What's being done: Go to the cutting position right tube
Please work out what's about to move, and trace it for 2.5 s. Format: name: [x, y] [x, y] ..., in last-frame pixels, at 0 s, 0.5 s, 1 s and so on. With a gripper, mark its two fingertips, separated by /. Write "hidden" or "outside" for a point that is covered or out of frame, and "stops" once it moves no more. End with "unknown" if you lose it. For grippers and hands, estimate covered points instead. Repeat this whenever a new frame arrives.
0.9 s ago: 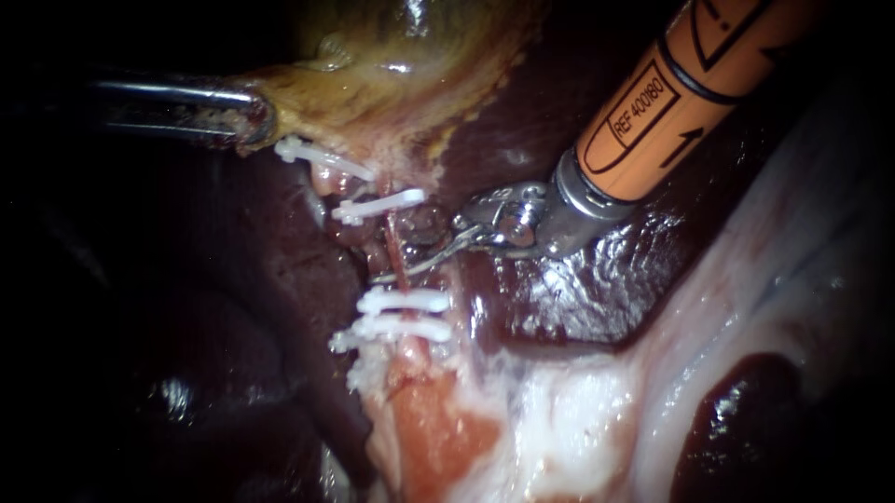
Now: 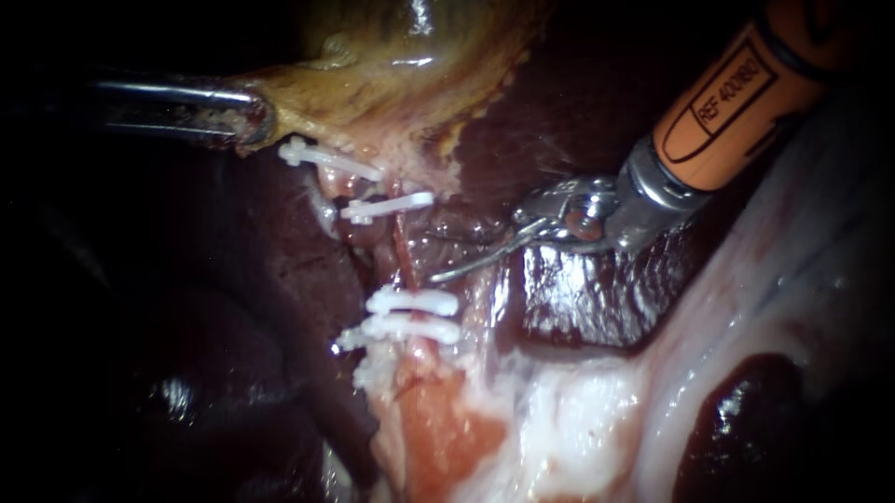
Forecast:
thin red tube with white clips: [406, 265] [404, 270] [403, 271] [401, 271] [393, 277] [390, 278]
right gripper: [431, 279]/[425, 232] [420, 286]/[418, 239] [377, 293]/[379, 244] [326, 300]/[331, 249] [306, 321]/[308, 263] [302, 323]/[302, 263]

